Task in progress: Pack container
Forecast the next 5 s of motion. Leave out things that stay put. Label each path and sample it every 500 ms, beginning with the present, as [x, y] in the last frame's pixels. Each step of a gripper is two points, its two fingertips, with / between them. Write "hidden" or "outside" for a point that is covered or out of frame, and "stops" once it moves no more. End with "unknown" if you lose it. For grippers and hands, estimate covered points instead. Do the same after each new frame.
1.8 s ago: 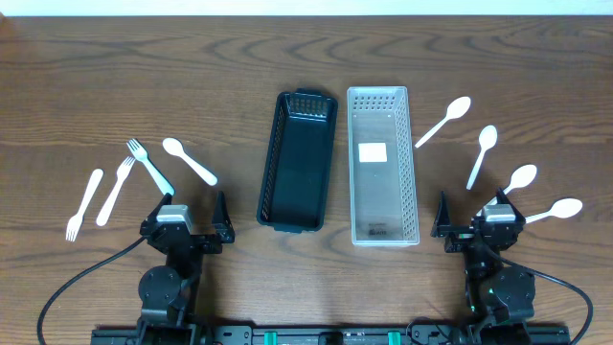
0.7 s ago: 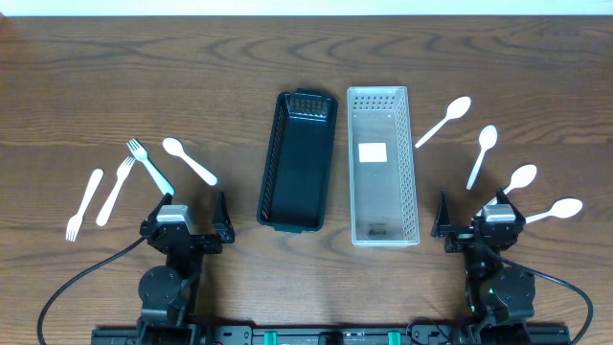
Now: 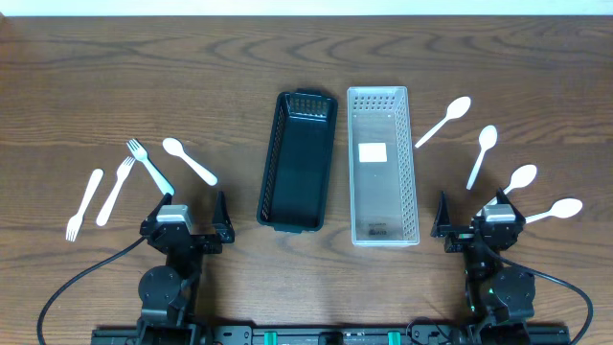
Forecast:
clear perforated basket: [382, 166] [382, 166] [382, 166] [382, 166] [382, 166] [376, 166] [369, 167] [364, 167] [359, 164] stops
robot's left gripper: [169, 196]/[219, 194] [174, 199]/[223, 198] [167, 149]/[221, 147] [196, 142]/[224, 141] [223, 165]/[224, 165] [252, 194]/[253, 194] [258, 202]/[259, 202] [258, 207]/[259, 208] [256, 200]/[258, 200] [237, 174]/[253, 177] [186, 138]/[242, 142]
robot's right gripper: [443, 191]/[496, 190] [445, 185]/[491, 187] [455, 150]/[511, 152] [444, 141]/[463, 140] [433, 159]/[442, 158] [413, 162]/[425, 161] [399, 161]/[413, 159] [398, 160]/[413, 158] [390, 164]/[426, 159] [450, 124]/[501, 134] [465, 48]/[510, 76]

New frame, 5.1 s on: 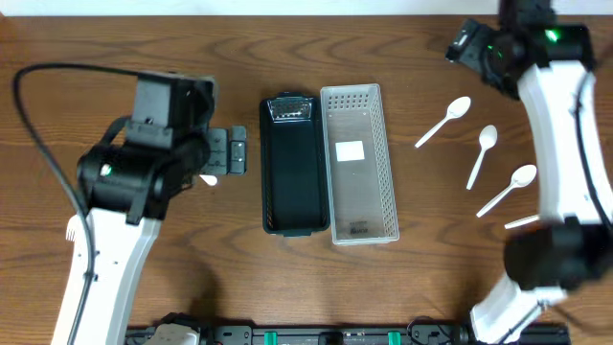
white plastic spoon: [444, 121] [444, 121] [444, 121] [443, 120] [432, 113] [397, 87] [357, 134] [351, 178] stops
robot's left gripper: [183, 139]/[239, 143] [183, 144]/[239, 148] [183, 144]/[239, 148] [183, 144]/[239, 148] [183, 144]/[239, 148] [159, 148]/[215, 146] [137, 153]/[191, 145] stops
robot's right gripper: [455, 53]/[498, 80] [430, 99]/[468, 119] [424, 105]/[461, 125] [431, 112]/[448, 121] [441, 118]/[441, 118] [426, 54]/[427, 55] [355, 133]/[356, 133] [345, 162]/[361, 160] [476, 49]/[520, 65] [492, 119]/[531, 138] [468, 147]/[504, 164]

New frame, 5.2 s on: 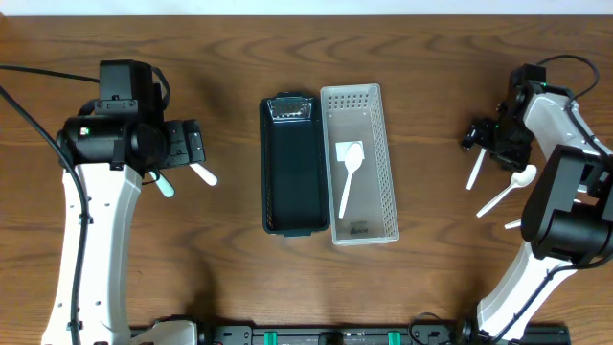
white plastic spoon: [482, 155] [482, 155] [444, 145] [407, 135] [370, 126] [366, 151] [363, 171] stops
robot's right gripper: [467, 150]/[501, 166] [469, 155]/[497, 168] [477, 163]/[479, 164] [450, 82]/[454, 83] [367, 132]/[372, 133] [354, 161]/[368, 161] [494, 64]/[515, 75] [552, 134]/[568, 151] [510, 171]/[527, 189] [496, 186]/[517, 208] [495, 189]/[515, 209]

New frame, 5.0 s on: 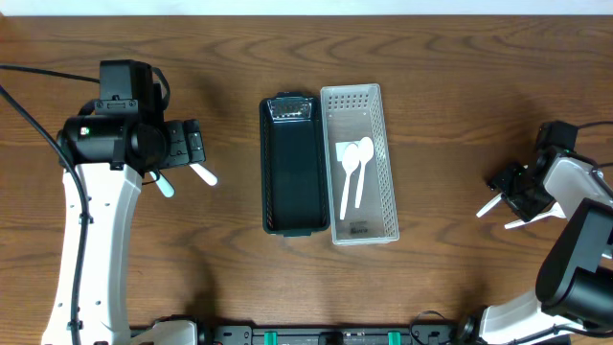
white plastic spoon: [509, 189] [510, 193] [502, 167] [424, 128] [363, 150] [356, 179] stops
white plastic spoon: [546, 214] [546, 214] [546, 214] [546, 214] [546, 214] [546, 214] [546, 214] [546, 214] [546, 214] [546, 214] [536, 203]
robot's right gripper: [495, 189]/[515, 209] [505, 199]/[509, 203] [497, 193]/[498, 193] [407, 113]/[409, 113] [351, 168]/[355, 168] [365, 135]/[384, 137] [608, 125]/outside [587, 181]/[606, 222] [555, 195]/[574, 231] [539, 197]/[554, 218] [534, 202]/[539, 208]

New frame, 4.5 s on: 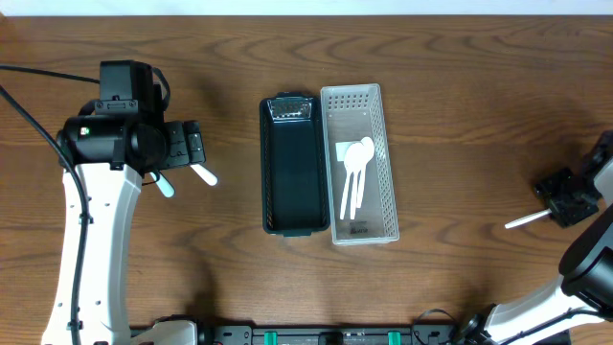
white plastic spoon: [546, 214] [535, 202] [526, 193] [526, 193] [526, 193] [524, 188] [521, 182] [492, 166] [418, 124] [362, 148] [351, 180]
robot's right gripper: [539, 197]/[552, 217] [532, 201]/[537, 207] [493, 105]/[502, 111] [493, 126]/[515, 145] [504, 168]/[525, 193] [510, 176]/[526, 195] [516, 184]/[519, 186] [512, 190]/[512, 190] [419, 112]/[419, 112] [358, 157]/[359, 157] [344, 147]/[364, 146]

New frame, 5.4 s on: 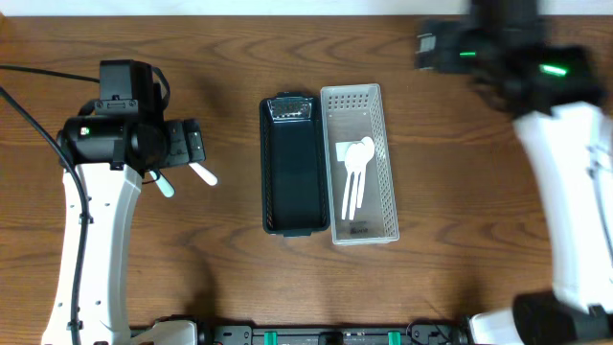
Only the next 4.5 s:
wide-handled white spoon: [190, 161] [190, 161] [190, 161] [190, 161] [190, 161] [190, 161] [212, 156] [263, 143] [291, 171] [301, 181]
robot's left gripper: [137, 154]/[191, 145] [136, 138]/[177, 111] [156, 160]/[191, 135] [166, 171]/[201, 148] [178, 166]/[200, 152] [189, 160]/[191, 158] [190, 158]/[192, 157] [260, 134]/[262, 134] [295, 170]/[297, 170] [278, 167]/[310, 171]
robot's right gripper: [428, 36]/[484, 41] [501, 90]/[562, 102] [500, 91]/[562, 102] [500, 92]/[562, 102] [501, 92]/[562, 103] [501, 92]/[562, 102] [515, 89]/[575, 102] [533, 90]/[595, 108] stops

